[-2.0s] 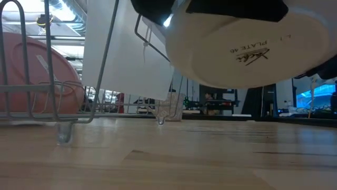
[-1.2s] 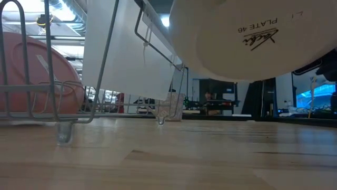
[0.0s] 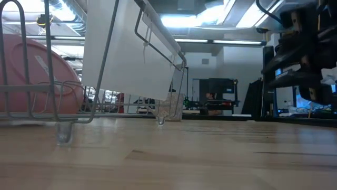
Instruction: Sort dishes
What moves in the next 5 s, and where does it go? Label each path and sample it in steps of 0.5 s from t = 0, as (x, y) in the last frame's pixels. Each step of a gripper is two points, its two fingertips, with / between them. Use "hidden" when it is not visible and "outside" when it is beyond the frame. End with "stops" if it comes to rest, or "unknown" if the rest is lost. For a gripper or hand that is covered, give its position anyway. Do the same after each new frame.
white plate: hidden hidden hidden hidden hidden hidden hidden (48, 17) (49, 33) (42, 43) (48, 50)
pink plate: (30, 77) (30, 77) (30, 77) (30, 77) (30, 77) (30, 77) (30, 77) (30, 77) (31, 78) (33, 79) (43, 81)
robot's left gripper: outside outside outside outside outside outside outside (104, 18)/(104, 18) (108, 34)/(108, 34) (95, 55)/(97, 54) (114, 57)/(116, 57)
robot's right gripper: (261, 72)/(265, 85) (263, 87)/(268, 98) (263, 87)/(268, 98) (262, 85)/(266, 95) (260, 83)/(264, 94) (261, 84)/(265, 95) (261, 85)/(265, 95) (261, 86)/(265, 96) (264, 91)/(268, 100) stops

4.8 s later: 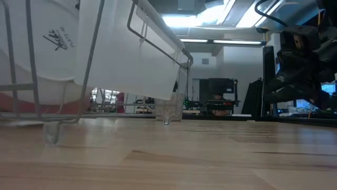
white plate: (38, 45) (62, 57) (86, 71) (85, 75) (80, 85) stops
wire dish rack: (77, 59) (97, 62) stops
pink plate: (33, 79) (59, 83) (57, 84) (58, 84) (55, 84) stops
robot's left gripper: (104, 58)/(106, 57) (118, 60)/(120, 59) (128, 69)/(131, 68) (126, 72)/(132, 70) (125, 67)/(134, 64) (107, 26)/(111, 22) outside (76, 11)/(62, 1) (73, 7)/outside (67, 13)/(49, 4) (83, 29)/(71, 21)
robot's right gripper: (264, 91)/(268, 100) (264, 91)/(268, 100) (263, 89)/(266, 98) (263, 89)/(266, 98) (263, 89)/(266, 98) (260, 58)/(262, 69) (272, 8)/(270, 18) (271, 32)/(271, 39) (270, 55)/(271, 61) (271, 61)/(273, 66) (272, 61)/(272, 67)

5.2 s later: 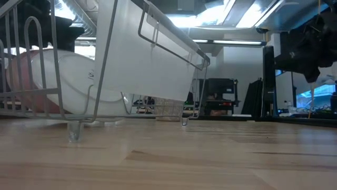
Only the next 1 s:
robot's left gripper: (84, 36)/(73, 29) (90, 35)/(82, 27) (89, 37)/(82, 29)

